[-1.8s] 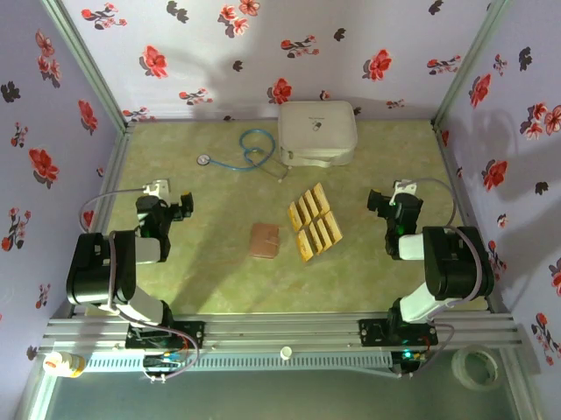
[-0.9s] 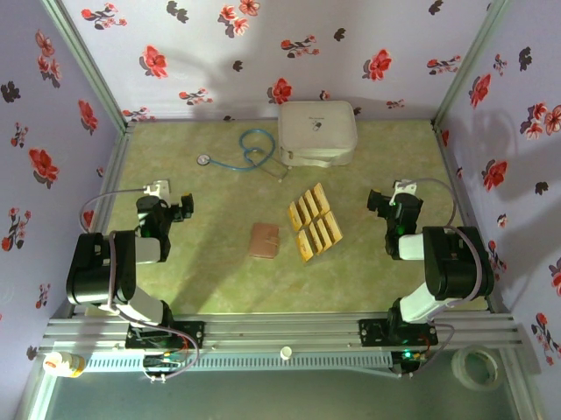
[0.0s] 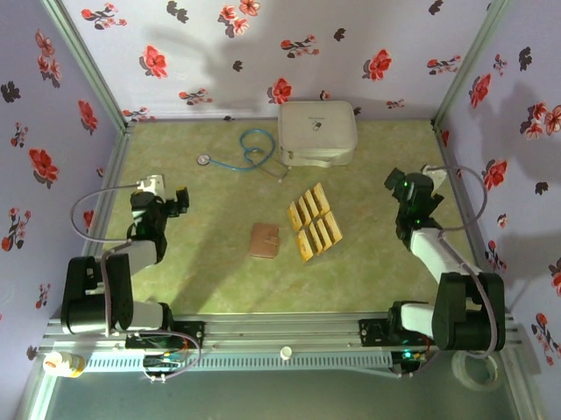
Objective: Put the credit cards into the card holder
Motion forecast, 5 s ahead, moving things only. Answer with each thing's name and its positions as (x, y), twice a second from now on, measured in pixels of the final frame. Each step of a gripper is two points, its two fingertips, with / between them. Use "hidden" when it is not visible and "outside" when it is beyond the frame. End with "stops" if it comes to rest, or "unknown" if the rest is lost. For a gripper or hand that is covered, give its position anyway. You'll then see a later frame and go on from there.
brown leather card holder: (265, 241) (265, 241) (265, 241) (265, 241) (265, 241) (265, 241) (265, 241) (262, 241) (250, 241) (243, 241) (242, 241)
yellow tiered card rack: (316, 223) (316, 223) (311, 221) (307, 219) (304, 218) stops
robot's left gripper: (148, 191)/(180, 188) (152, 169)/(182, 157) (184, 188)/(213, 179) (192, 193)/(221, 184) (195, 194)/(224, 185) (198, 195)/(227, 186) (199, 213)/(227, 205) (167, 214)/(195, 200) (167, 218)/(194, 203) (171, 219)/(197, 203) (175, 222)/(200, 207)
robot's right gripper: (402, 174)/(428, 191) (351, 186)/(378, 195) (328, 247)/(354, 249) (311, 263)/(334, 263) (298, 255)/(317, 256) (297, 247)/(318, 248) (273, 240)/(294, 240) (257, 243)/(280, 241) (238, 240)/(260, 239) (242, 244)/(263, 244) (248, 246)/(262, 248)

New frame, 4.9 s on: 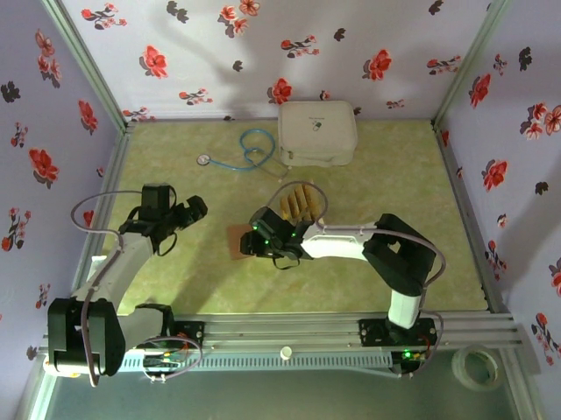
brown leather card holder: (242, 241) (242, 241) (242, 241) (242, 241) (240, 241) (237, 239) (234, 229) (227, 208) (220, 191) stops
robot's left gripper: (174, 222)/(200, 207) (177, 222)/(203, 207) (178, 222)/(204, 208) (180, 223)/(206, 209) (181, 224)/(207, 210) (184, 225)/(210, 211) (186, 219)/(211, 205) (197, 200)/(216, 183) (211, 186)/(221, 167) (217, 172)/(219, 164) (218, 173)/(219, 171)
robot's right gripper: (246, 245)/(260, 247) (244, 243)/(258, 246) (247, 247)/(262, 250) (246, 244)/(259, 248) (246, 244)/(255, 247) (247, 245)/(247, 245) (247, 231)/(247, 231) (242, 210)/(242, 210) (230, 192)/(230, 192) (231, 194)/(231, 194) (233, 194)/(234, 195)

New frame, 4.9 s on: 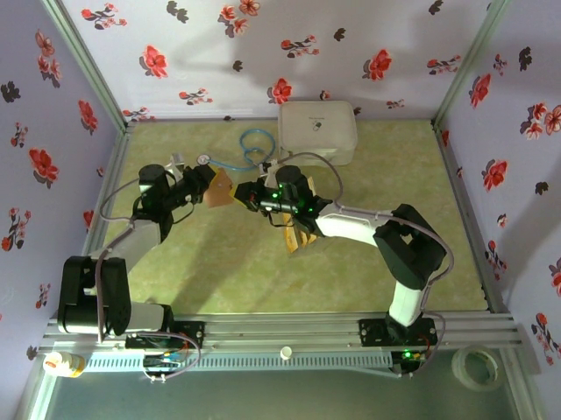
brown leather card holder: (218, 188) (217, 191) (217, 193) (216, 193) (216, 193) (216, 193) (217, 193) (217, 193) (217, 193) (219, 198) (223, 208)
robot's right gripper: (233, 193)/(233, 193) (238, 189)/(253, 191) (223, 202)/(243, 196) (218, 197)/(238, 190) (245, 188)/(261, 185) (228, 186)/(246, 181) (215, 193)/(233, 187) (221, 189)/(236, 183) (268, 173)/(284, 171) (232, 174)/(248, 174) (235, 181)/(235, 181)

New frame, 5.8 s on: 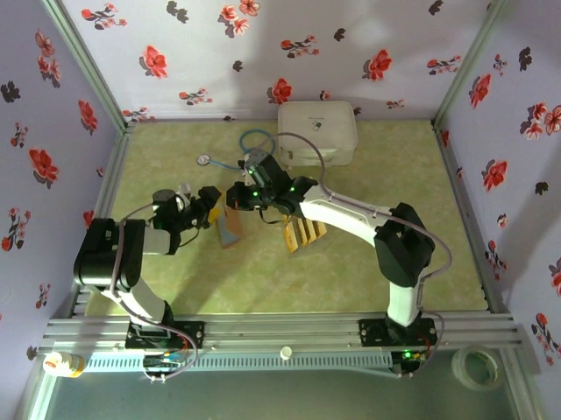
brown leather card holder: (229, 225) (231, 230) (238, 230) stops
robot's left gripper: (219, 208)/(223, 192) (194, 213)/(208, 197) (198, 231)/(220, 219) (202, 230)/(227, 222) (208, 228)/(233, 221) (214, 225)/(236, 218) (219, 226)/(233, 222) (224, 224)/(226, 223) (224, 224)/(226, 223) (221, 224)/(225, 222) (210, 222)/(221, 218)
robot's right gripper: (228, 200)/(228, 200) (238, 204)/(238, 204) (256, 206)/(256, 206) (269, 211)/(269, 211) (278, 214)/(278, 214) (276, 218)/(276, 218) (272, 220)/(272, 220) (268, 218)/(278, 219) (248, 221)/(253, 221) (255, 232)/(258, 233) (257, 232)/(260, 232)

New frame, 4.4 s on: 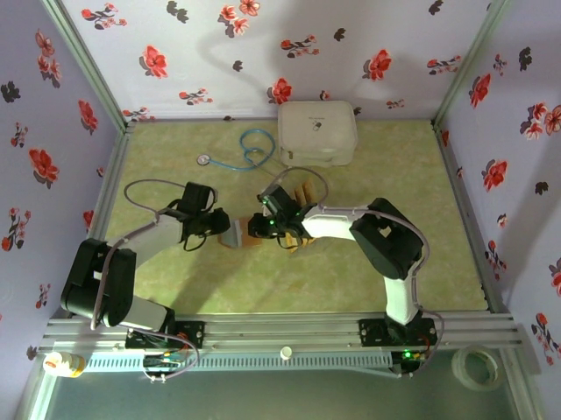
robot's left gripper: (223, 224)/(226, 223) (211, 224)/(222, 220) (211, 221)/(218, 217) (216, 215)/(216, 215) (230, 207)/(230, 207) (223, 208)/(223, 208) (218, 211)/(220, 210) (204, 217)/(214, 212) (199, 225)/(211, 222) (218, 191)/(233, 188) (222, 221)/(236, 216)
robot's right gripper: (251, 230)/(254, 230) (257, 232)/(260, 233) (257, 232)/(260, 232) (258, 232)/(260, 232) (256, 231)/(258, 231) (264, 230)/(267, 230) (254, 221)/(256, 221) (257, 229)/(258, 229) stops

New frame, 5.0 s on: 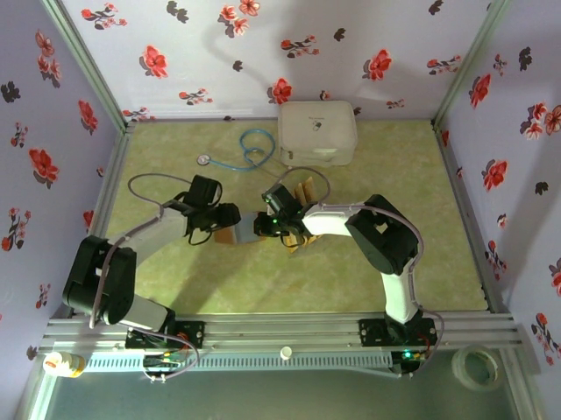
brown leather card holder: (239, 228) (238, 228) (238, 228) (238, 228) (238, 228) (238, 228) (238, 228) (238, 228) (240, 229) (251, 234) (260, 239)
yellow tiered card rack: (303, 216) (303, 216) (303, 216) (303, 216) (303, 216) (319, 204) (325, 200) (330, 198) stops
robot's left gripper: (223, 221)/(236, 216) (219, 227)/(233, 222) (219, 225)/(233, 222) (220, 223)/(235, 220) (221, 223)/(235, 219) (221, 222)/(235, 219) (221, 222)/(235, 218) (221, 222)/(235, 218) (223, 221)/(238, 218) (235, 234)/(250, 231) (240, 234)/(254, 232)
robot's right gripper: (257, 230)/(258, 230) (257, 230)/(259, 230) (256, 229)/(264, 230) (268, 245)/(278, 244) (273, 241)/(277, 240) (294, 226)/(296, 226) (298, 218)/(306, 218) (270, 221)/(282, 222) (277, 228)/(277, 228) (291, 236)/(291, 236) (290, 231)/(303, 232)

